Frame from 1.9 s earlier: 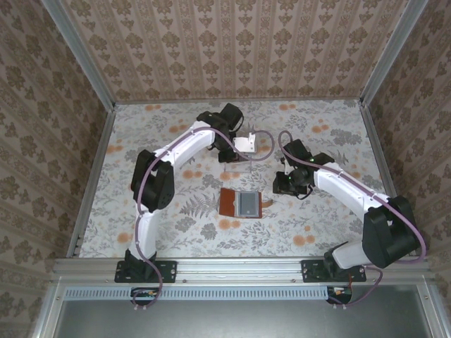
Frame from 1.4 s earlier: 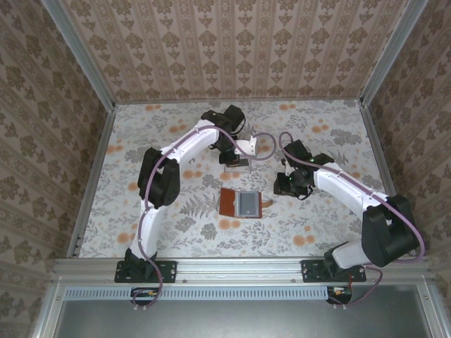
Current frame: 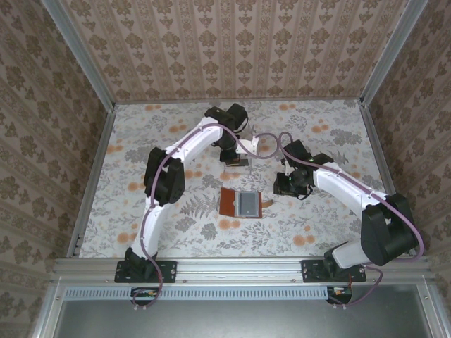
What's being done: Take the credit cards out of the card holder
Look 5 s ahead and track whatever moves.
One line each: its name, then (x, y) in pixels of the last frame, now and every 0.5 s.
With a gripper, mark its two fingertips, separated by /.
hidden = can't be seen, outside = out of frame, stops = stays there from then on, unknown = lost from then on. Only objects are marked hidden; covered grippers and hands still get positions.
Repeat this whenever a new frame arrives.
clear acrylic card stand: (237, 156) (238, 163) (237, 166) stops
black credit card: (237, 163) (238, 168) (239, 168) (239, 167) (237, 168) (236, 172) (235, 174) stops
robot's left gripper: (236, 162)/(236, 163) (237, 171)/(237, 171) (238, 169)/(238, 170) (239, 164)/(239, 164) (236, 167)/(236, 167) (234, 174)/(234, 174) (236, 172)/(236, 174) (236, 170)/(235, 174) (235, 165)/(235, 170) (233, 166)/(233, 171) (234, 161)/(235, 166)

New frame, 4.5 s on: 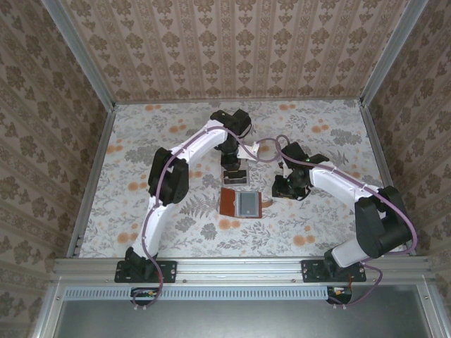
black credit card: (235, 168) (235, 164) (236, 161) hidden hidden hidden hidden (247, 204) stops
robot's left gripper: (234, 166)/(234, 170) (234, 163)/(234, 168) (235, 154)/(238, 159) (238, 180)/(243, 181) (252, 195)/(258, 195) (251, 203)/(258, 203) (239, 202)/(250, 203) (231, 199)/(242, 202) (226, 200)/(236, 203) (219, 201)/(229, 204) (229, 194)/(235, 194)
robot's right gripper: (275, 195)/(281, 196) (275, 195)/(281, 196) (266, 193)/(271, 194) (262, 199)/(267, 200) (266, 204)/(271, 205) (266, 204)/(271, 205) (266, 204)/(271, 205) (266, 204)/(271, 205) (267, 204)/(272, 205) (265, 201)/(271, 202) (258, 199)/(264, 200)

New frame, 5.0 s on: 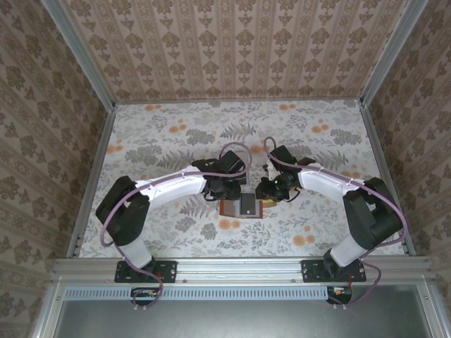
robot's left gripper: (230, 195)/(236, 195) (239, 199)/(243, 199) (241, 200)/(245, 199) (242, 199)/(244, 198) (242, 199)/(244, 199) (242, 200)/(244, 200) (237, 201)/(241, 200) (236, 200)/(241, 199) (239, 200)/(243, 199) (238, 199)/(239, 198) (233, 199)/(234, 199)

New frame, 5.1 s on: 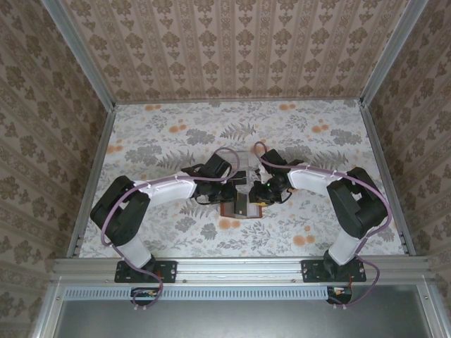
black credit card: (240, 204) (246, 203) (247, 203) (247, 203) (240, 202) (234, 200) (233, 199) (233, 197) (233, 195) (236, 176) (235, 171)
robot's left gripper: (234, 198)/(235, 198) (239, 199)/(240, 198) (240, 199)/(241, 199) (238, 199)/(240, 199) (233, 198)/(234, 198) (228, 193)/(229, 193) (231, 194)/(234, 194) (234, 200)/(237, 200) (233, 198)/(233, 198) (234, 175)/(235, 175) (238, 170)/(238, 170)
robot's right gripper: (251, 202)/(256, 203) (251, 199)/(257, 200) (250, 201)/(255, 202) (251, 201)/(256, 202) (251, 201)/(256, 202) (251, 202)/(256, 202) (251, 202)/(256, 202) (251, 202)/(256, 202) (254, 201)/(259, 201) (261, 191)/(266, 191) (264, 191)/(269, 192)

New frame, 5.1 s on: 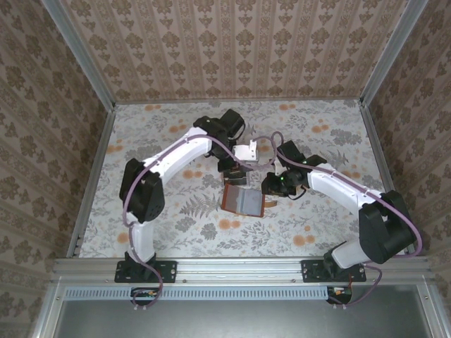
robot's left gripper: (237, 169)/(237, 169) (232, 171)/(232, 171) (229, 167)/(229, 171) (234, 163)/(235, 167) (240, 171)/(244, 172) (253, 189)/(256, 189) (260, 195)/(261, 195) (257, 200)/(259, 200) (248, 198)/(254, 198) (235, 196)/(243, 198) (234, 196)/(236, 196)
robot's right gripper: (264, 192)/(269, 193) (265, 194)/(270, 195) (265, 194)/(270, 195) (264, 197)/(270, 198) (263, 198)/(269, 199) (263, 200)/(267, 200) stops

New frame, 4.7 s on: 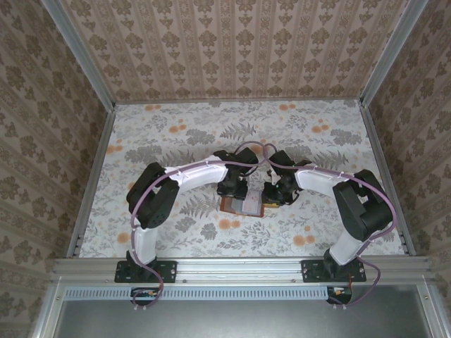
robot's left gripper: (231, 196)/(239, 198) (235, 196)/(236, 196) (225, 203)/(231, 204) (235, 196)/(240, 196) (238, 201)/(242, 201) (239, 204)/(243, 203) (239, 204)/(242, 204) (238, 204)/(242, 204) (238, 205)/(241, 204) (239, 203)/(242, 203) (240, 201)/(245, 200)
robot's right gripper: (264, 203)/(269, 203) (264, 203)/(269, 204) (263, 204)/(268, 205) (260, 201)/(265, 202) (254, 201)/(259, 202) (253, 202)/(257, 203) (254, 202)/(258, 203) (256, 202)/(260, 203) (260, 203)/(264, 204) (262, 201)/(267, 201) (255, 200)/(260, 201)

